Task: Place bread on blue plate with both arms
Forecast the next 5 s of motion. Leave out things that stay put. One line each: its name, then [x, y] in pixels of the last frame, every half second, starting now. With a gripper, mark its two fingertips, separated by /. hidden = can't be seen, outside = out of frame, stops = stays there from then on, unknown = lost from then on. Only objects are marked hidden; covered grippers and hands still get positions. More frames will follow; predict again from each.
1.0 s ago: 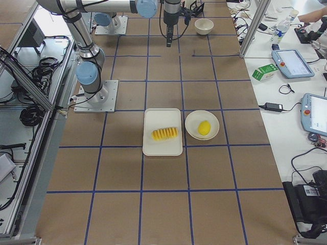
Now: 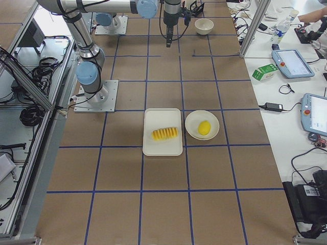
ridged yellow bread: [165, 134] [165, 134] [165, 134] [165, 134] [165, 134] [165, 134] [165, 134] [165, 133] [166, 128] [168, 120] [173, 100]
robot's right gripper: [169, 36]/[168, 47] [167, 43]/[166, 53] [170, 66]/[170, 78] [173, 100]/[173, 113] [172, 123]/[172, 137] [169, 128]/[169, 141] [165, 127]/[166, 140] [165, 128]/[165, 141] [165, 131]/[166, 134] [168, 121]/[169, 124] [174, 105]/[174, 107]

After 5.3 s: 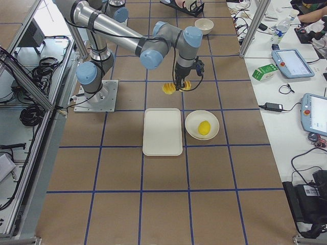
ridged yellow bread: [176, 87] [178, 63] [179, 46] [180, 45] [181, 46] [182, 47] [181, 48] [178, 49] [176, 52] [176, 55] [176, 55]
blue plate: hidden hidden [177, 33] [178, 46] [178, 49] [178, 51] stops
robot's left gripper: outside [168, 3]/[168, 3] [176, 25]/[176, 25] [176, 39]/[176, 39] [177, 43]/[177, 43] [180, 33]/[181, 36] [172, 14]/[174, 20] outside/[167, 3] outside/[170, 0] stops
robot's right gripper: [176, 90]/[177, 92] [180, 61]/[180, 63] [179, 47]/[179, 48] [181, 46]/[181, 48] [184, 46]/[184, 47] [185, 48]/[184, 50] [181, 49]/[181, 50] [178, 50]/[177, 51] [176, 48]/[175, 54] [181, 43]/[179, 51] [186, 40]/[185, 50]

